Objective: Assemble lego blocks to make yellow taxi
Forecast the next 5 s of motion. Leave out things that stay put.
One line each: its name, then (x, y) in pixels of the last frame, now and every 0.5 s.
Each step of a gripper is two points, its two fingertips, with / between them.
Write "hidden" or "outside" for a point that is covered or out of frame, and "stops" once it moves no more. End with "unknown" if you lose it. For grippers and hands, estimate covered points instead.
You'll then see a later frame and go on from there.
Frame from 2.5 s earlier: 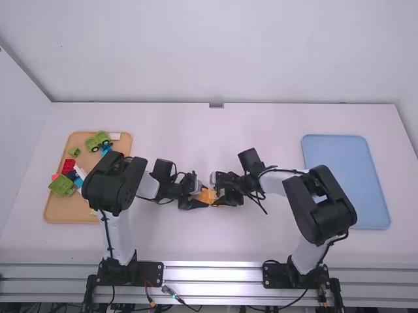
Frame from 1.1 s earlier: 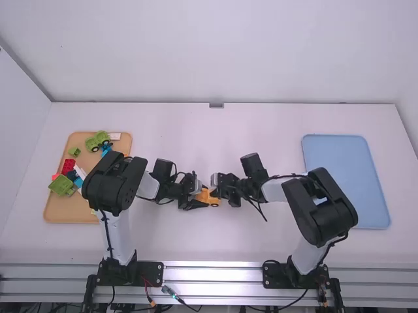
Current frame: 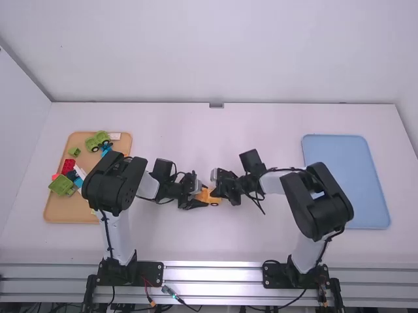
robot's left gripper: (207, 190)/(207, 204) (207, 189)/(207, 203) (207, 186)/(208, 201) (206, 182)/(208, 198) (205, 177)/(208, 199) (190, 176)/(198, 197) (162, 152)/(181, 168) (116, 148)/(142, 143) (103, 150)/(126, 138) (99, 157)/(120, 141) (90, 172)/(105, 151)
robot's right gripper: (212, 196)/(212, 196) (211, 194)/(211, 194) (215, 179)/(215, 179) (232, 178)/(240, 162) (232, 179)/(243, 160) stops

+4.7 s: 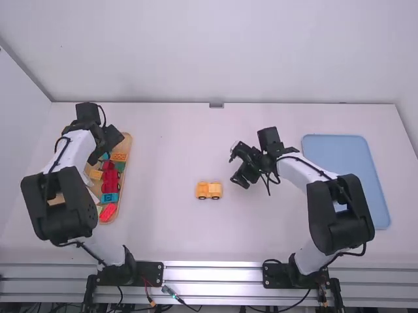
small yellow lego block: (95, 175) (95, 175) (95, 175) (95, 175) hidden hidden hidden hidden (134, 140) (177, 149) (192, 155)
robot's left gripper: (96, 157)/(116, 140) (86, 175)/(99, 153) (93, 183)/(104, 163) (93, 183)/(101, 167) (95, 185)/(102, 170) (97, 182)/(100, 175) (96, 180)/(99, 174) (91, 168)/(95, 163) (131, 140)/(136, 137) (182, 153)/(186, 155) (192, 159)/(194, 162)
robot's right gripper: (231, 179)/(243, 160) (233, 178)/(247, 160) (231, 179)/(245, 161) (232, 180)/(245, 161) (232, 180)/(245, 161) (232, 181)/(245, 162) (232, 181)/(245, 162) (227, 173)/(241, 155) (212, 164)/(224, 146) (208, 167)/(214, 148) (213, 167)/(214, 149)

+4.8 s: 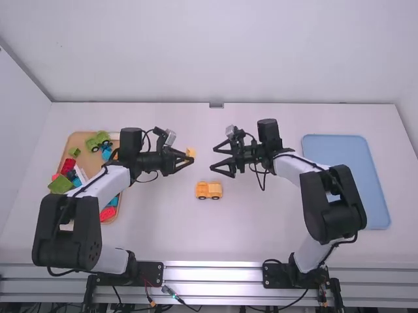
small yellow lego block: (190, 154) (194, 158) (205, 162) (205, 162) (205, 162) (207, 166) (209, 169) (204, 177) (195, 185) (187, 184) (179, 188)
robot's left gripper: (190, 157)/(192, 160) (195, 161)/(196, 165) (205, 165)/(206, 170) (205, 165)/(206, 170) (205, 164)/(207, 171) (189, 156)/(204, 168) (151, 155)/(175, 158) (111, 157)/(137, 151) (100, 156)/(124, 147) (103, 156)/(127, 147) (99, 157)/(123, 148)
robot's right gripper: (211, 168)/(213, 150) (213, 167)/(211, 148) (207, 167)/(205, 154) (204, 166)/(203, 159) (204, 165)/(203, 161) (204, 158)/(205, 155) (210, 162)/(214, 158) (197, 172)/(200, 167) (188, 181)/(190, 175) (184, 185)/(186, 180) (176, 191)/(177, 185)

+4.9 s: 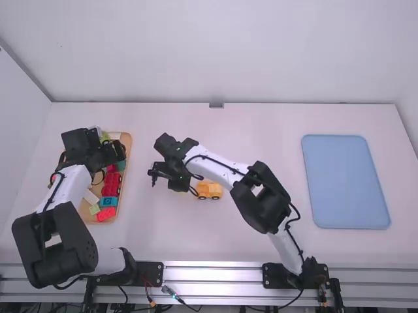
robot's left gripper: (100, 157)/(124, 148) (93, 157)/(117, 147) (94, 161)/(118, 151) (94, 161)/(118, 151) (94, 161)/(118, 150) (106, 155)/(129, 148) (116, 155)/(137, 149) (147, 167)/(168, 172) (166, 168)/(172, 192) (182, 175)/(180, 199) (184, 175)/(182, 197)
robot's right gripper: (177, 188)/(178, 182) (180, 194)/(181, 188) (180, 192)/(181, 186) (179, 193)/(181, 185) (178, 201)/(182, 178) (186, 180)/(194, 158) (220, 158)/(239, 140) (246, 160)/(268, 148) stops

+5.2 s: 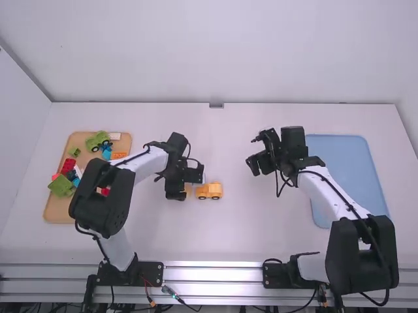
robot's left gripper: (183, 177)/(182, 199) (183, 184)/(182, 198) (183, 187)/(182, 196) (182, 187)/(183, 189) (181, 174)/(183, 175) (177, 180)/(180, 179) (181, 196)/(182, 193) (179, 192)/(180, 189) (178, 199)/(182, 177) (175, 204)/(180, 180) (172, 168)/(192, 151)

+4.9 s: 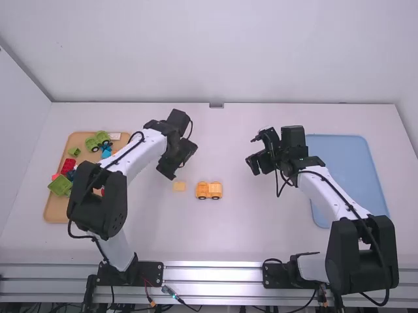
robot's left gripper: (174, 176)/(190, 156) (169, 150)/(193, 159) (180, 163)/(180, 185) (186, 168)/(182, 193) (183, 172)/(183, 197) (182, 178)/(181, 201) (181, 184)/(180, 192) (180, 186)/(180, 191) (178, 177)/(179, 182) (180, 175)/(180, 180) (183, 177)/(183, 182)
robot's right gripper: (246, 160)/(268, 148) (246, 160)/(268, 148) (243, 162)/(263, 148) (231, 181)/(244, 159) (224, 192)/(233, 170) (222, 193)/(229, 170) (222, 193)/(229, 171) (222, 193)/(229, 171) (216, 198)/(220, 173) (212, 201)/(216, 177) (212, 199)/(215, 179)

